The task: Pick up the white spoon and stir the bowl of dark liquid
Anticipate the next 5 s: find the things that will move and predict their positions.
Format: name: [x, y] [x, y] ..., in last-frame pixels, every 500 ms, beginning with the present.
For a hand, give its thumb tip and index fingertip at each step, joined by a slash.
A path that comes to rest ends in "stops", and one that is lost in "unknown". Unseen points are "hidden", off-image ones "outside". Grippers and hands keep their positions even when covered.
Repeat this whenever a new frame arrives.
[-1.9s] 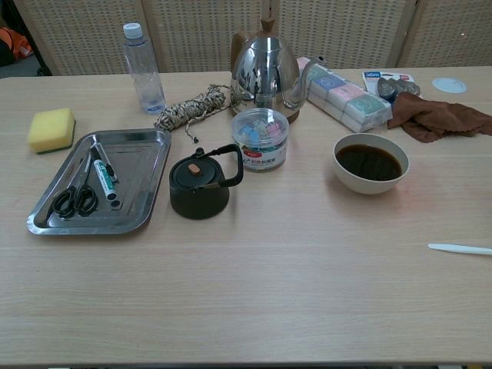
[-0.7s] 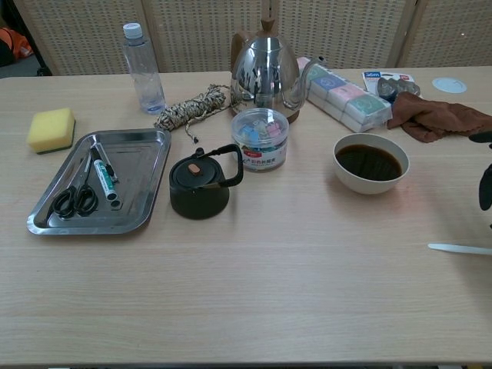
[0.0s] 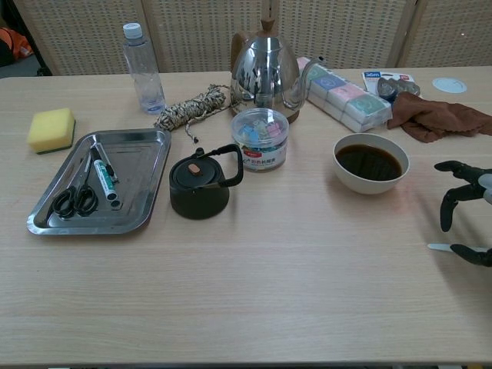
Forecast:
white plastic spoon: [475, 251] [475, 251] [475, 251] [476, 250] [478, 239] [455, 177] [391, 123] [347, 113] [357, 112] [354, 143] [358, 138]
five-fingered robot hand: [451, 247]/[446, 230] [445, 252]/[440, 236] [447, 252]/[443, 237] [447, 253]/[444, 242] [450, 244]/[445, 236] [432, 176]/[426, 168] [373, 108]/[369, 100] [331, 88]/[328, 81] [348, 90]/[346, 84] [344, 121]/[342, 115] [349, 117]/[346, 111]

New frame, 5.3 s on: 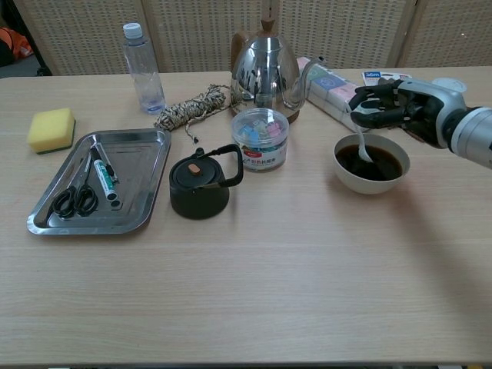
white plastic spoon: [360, 135] [385, 136] [366, 148] [361, 136] [366, 143] [366, 150] [359, 139] [380, 138] [360, 148] [364, 140] [382, 141]
five-fingered robot hand: [351, 115]/[349, 109] [384, 117]/[381, 110] [359, 128]/[356, 121] [354, 116]/[351, 110] [359, 124]/[356, 118] [359, 133]/[356, 126] [351, 121]/[348, 115] [373, 120]/[370, 113] [353, 131]/[350, 124] [358, 121]/[355, 114] [377, 122]/[375, 115]

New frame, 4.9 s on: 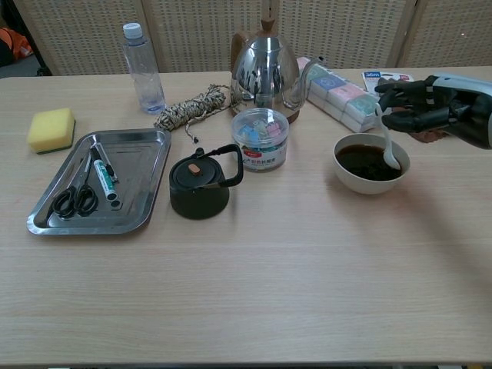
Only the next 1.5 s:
white plastic spoon: [387, 138] [361, 151] [378, 138] [389, 140]
five-fingered robot hand: [383, 119]/[381, 111] [356, 135]/[353, 127] [375, 119]/[372, 112] [387, 123]/[385, 115]

